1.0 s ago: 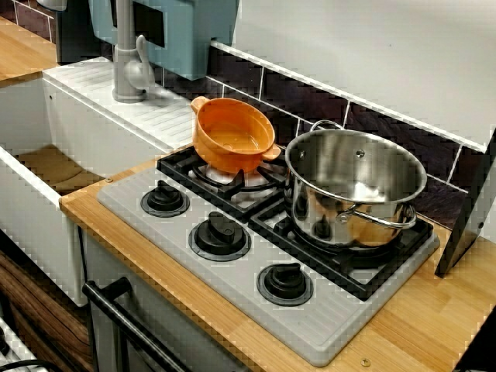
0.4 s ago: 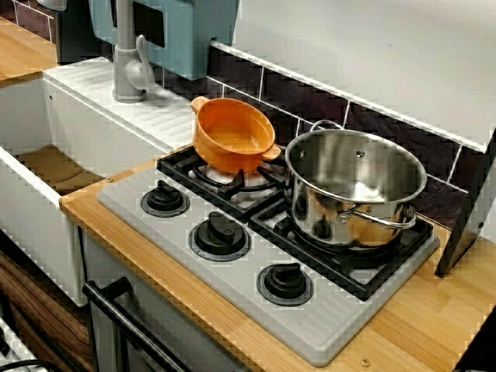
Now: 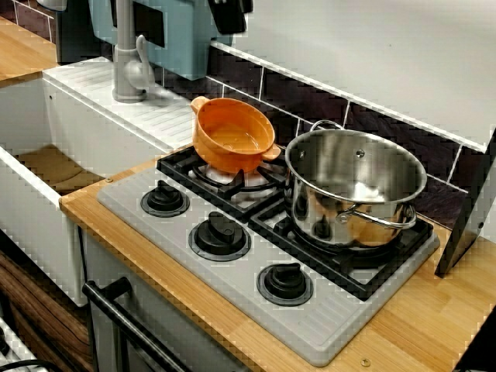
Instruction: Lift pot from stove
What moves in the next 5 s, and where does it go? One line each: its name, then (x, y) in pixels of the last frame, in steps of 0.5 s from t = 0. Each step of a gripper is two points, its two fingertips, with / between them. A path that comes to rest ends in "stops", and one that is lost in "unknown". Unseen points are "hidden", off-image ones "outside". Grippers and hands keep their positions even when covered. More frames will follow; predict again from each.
orange ceramic pot: (234, 135) (234, 135) (234, 135) (234, 135) (234, 135) (234, 135) (234, 135) (224, 129) (221, 115) (220, 81) (215, 53)
black robot gripper: (232, 33)/(245, 11) (218, 65)/(238, 45) (204, 78)/(229, 59) (198, 101)/(221, 80) (201, 129)/(224, 105) (206, 150)/(228, 125) (200, 162)/(222, 137) (201, 150)/(213, 135) (200, 134)/(211, 119) (200, 99)/(210, 83) (193, 68)/(203, 53)

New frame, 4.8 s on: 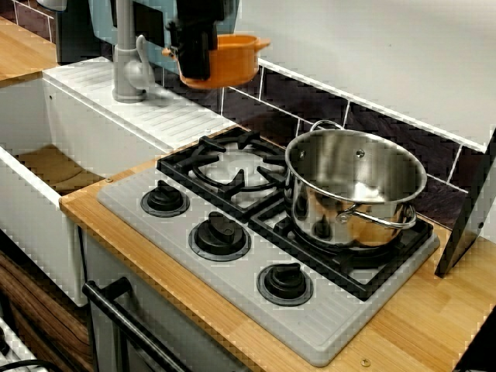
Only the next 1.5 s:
orange ceramic pot: (217, 61) (211, 40) (205, 19) (200, 2)
black robot gripper: (195, 78)/(205, 62) (189, 53)/(198, 40) (182, 28)/(192, 18) (177, 9)/(186, 0)

